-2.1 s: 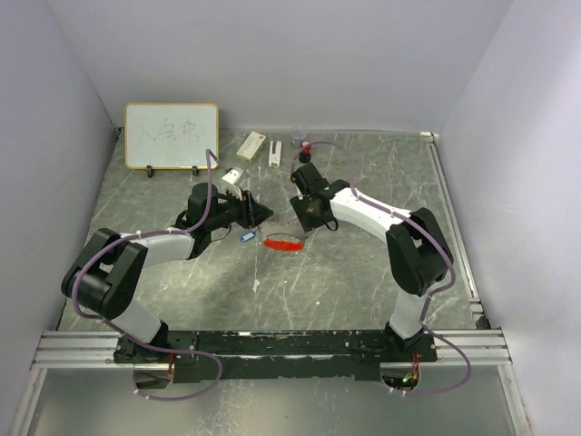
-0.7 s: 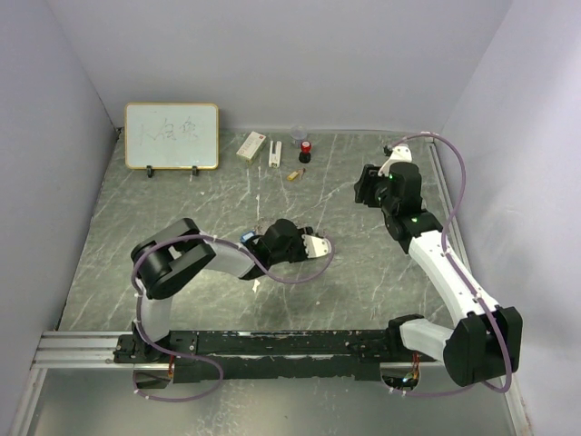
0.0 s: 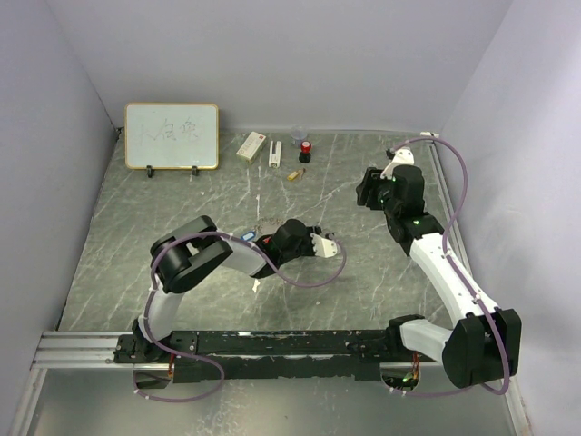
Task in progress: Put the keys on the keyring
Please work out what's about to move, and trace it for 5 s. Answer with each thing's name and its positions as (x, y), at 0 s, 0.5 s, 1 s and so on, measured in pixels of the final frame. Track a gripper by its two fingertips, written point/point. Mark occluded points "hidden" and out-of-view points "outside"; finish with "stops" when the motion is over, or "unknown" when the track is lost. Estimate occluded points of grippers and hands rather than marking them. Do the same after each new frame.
metal keyring holder with red handle: (283, 236) (283, 236) (285, 232) (288, 226) (286, 222) (285, 214) (284, 213) (291, 214) (291, 213) (288, 220) (285, 225)
key with blue tag: (249, 236) hidden hidden (266, 232) (273, 233) (282, 234) (288, 233) (289, 231) (281, 232) (283, 236) (284, 239)
robot's left gripper: (314, 229)/(315, 237) (311, 234)/(311, 234) (302, 212)/(302, 212) (283, 206)/(283, 206) (284, 207)/(284, 207) (287, 196)/(287, 196) (288, 194)/(288, 194) (286, 191)/(286, 191) (287, 193)/(287, 193) (286, 199)/(286, 199) (286, 205)/(286, 205)
robot's right gripper: (358, 188)/(374, 189) (358, 188)/(373, 189) (352, 192)/(367, 191) (339, 195)/(351, 192) (306, 210)/(316, 205) (286, 214)/(296, 207) (292, 202)/(301, 195) (297, 198)/(304, 192) (301, 198)/(309, 189) (293, 207)/(301, 196) (289, 211)/(295, 200)

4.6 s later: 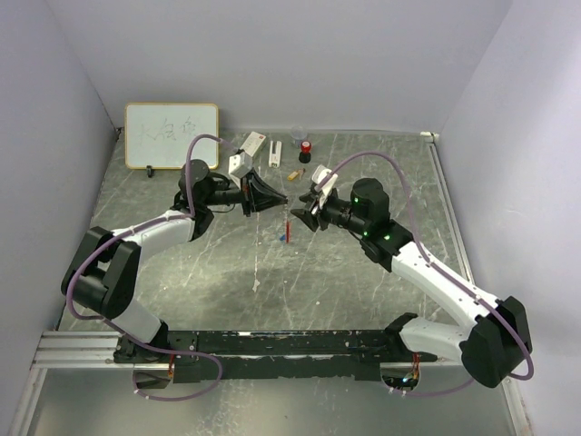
metal keyring holder with red handle: (287, 222) (284, 227) (283, 231) (285, 231) (290, 227) (292, 219) (295, 210) (300, 204) (305, 200) (305, 198) (330, 201)
key with blue tag: (283, 237) (285, 240) (282, 242) (277, 242) (280, 240) (289, 234) (302, 227) (311, 226) (318, 228) (311, 226) (335, 219)
robot's left gripper: (286, 200)/(286, 200) (285, 207)/(285, 207) (285, 210)/(285, 210) (285, 211)/(285, 211) (282, 189)/(283, 194) (271, 177)/(275, 186) (271, 179)/(275, 186) (272, 180)/(276, 187) (273, 180)/(276, 187) (267, 171)/(278, 186) (267, 160)/(285, 171)
robot's right gripper: (291, 210)/(298, 198) (288, 211)/(293, 199) (286, 211)/(289, 205) (286, 210)/(286, 209) (289, 206)/(289, 206) (295, 198)/(296, 198) (300, 186)/(301, 185) (308, 182)/(308, 182) (312, 181)/(313, 181) (314, 181)/(315, 181) (343, 182)/(343, 182)

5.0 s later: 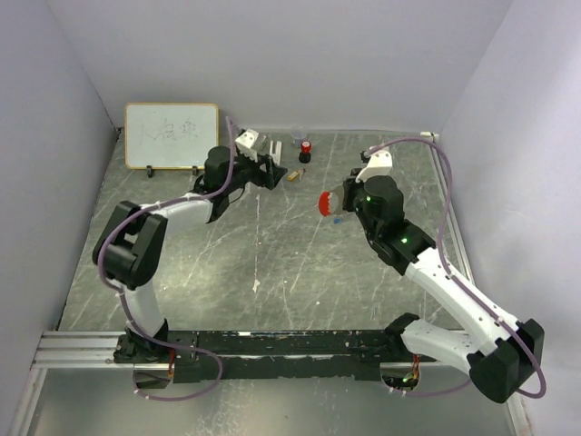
key with blue tag: (337, 219) (337, 219) (337, 218) (342, 225) (349, 233) (339, 234) (327, 231) (326, 231) (331, 221) (342, 222) (335, 233)
key with yellow tag: (295, 174) hidden hidden hidden (295, 174) (291, 183) (290, 194) (294, 204) (291, 217) (287, 227) (280, 230)
robot's left gripper: (269, 160)/(287, 170) (292, 167)/(307, 178) (292, 166)/(307, 176) (292, 170)/(305, 178) (294, 173)/(299, 176) (290, 188)/(290, 188) (283, 207)/(283, 207) (295, 204)/(295, 204) (292, 218)/(292, 218) (286, 222)/(288, 225) (269, 214)/(277, 221)

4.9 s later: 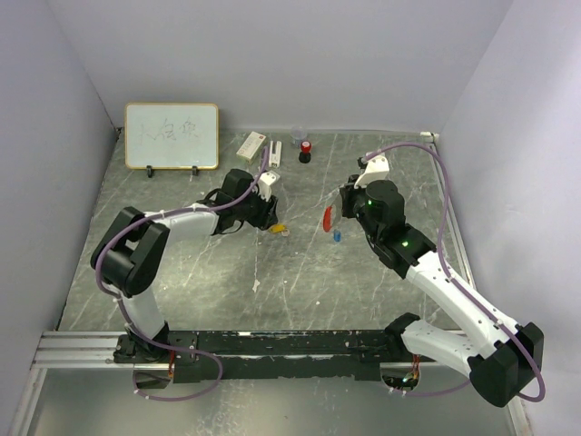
key with blue tag: (337, 234) (326, 226) (338, 221) (336, 230) stops
key with yellow tag: (280, 230) (280, 230) hidden hidden hidden hidden hidden (269, 230) (270, 229) (270, 225) (274, 212)
robot's left gripper: (269, 214)/(278, 221) (277, 218)/(283, 223) (285, 227)/(295, 237) (275, 222)/(285, 232) (268, 219)/(277, 227) (262, 219)/(272, 227) (260, 217)/(268, 221) (261, 222)/(269, 226) (266, 222)/(267, 222) (268, 218)/(268, 218) (272, 205)/(272, 205)

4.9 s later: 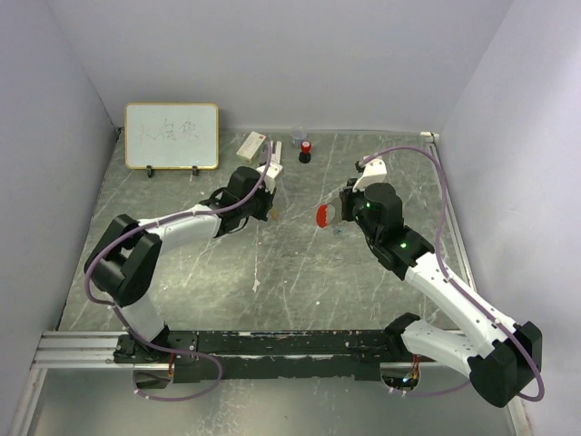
metal keyring holder with red handle: (330, 213) (312, 219) (303, 218) stops
key with blue tag: (337, 231) (322, 236) (320, 235) (317, 235) (304, 235) stops
key with yellow tag: (273, 213) (283, 199) (294, 196) (298, 201) (297, 201) (299, 199) (302, 197) stops
robot's left gripper: (272, 205)/(272, 205) (281, 192)/(281, 192) (290, 189)/(290, 189) (295, 193)/(295, 193) (295, 196)/(295, 196) (293, 191)/(293, 191) (301, 195)/(301, 195) (305, 196)/(305, 196) stops
robot's right gripper: (342, 192)/(342, 192) (323, 199)/(324, 198) (312, 200)/(313, 200) (311, 202)/(311, 201) (307, 191)/(308, 191) stops

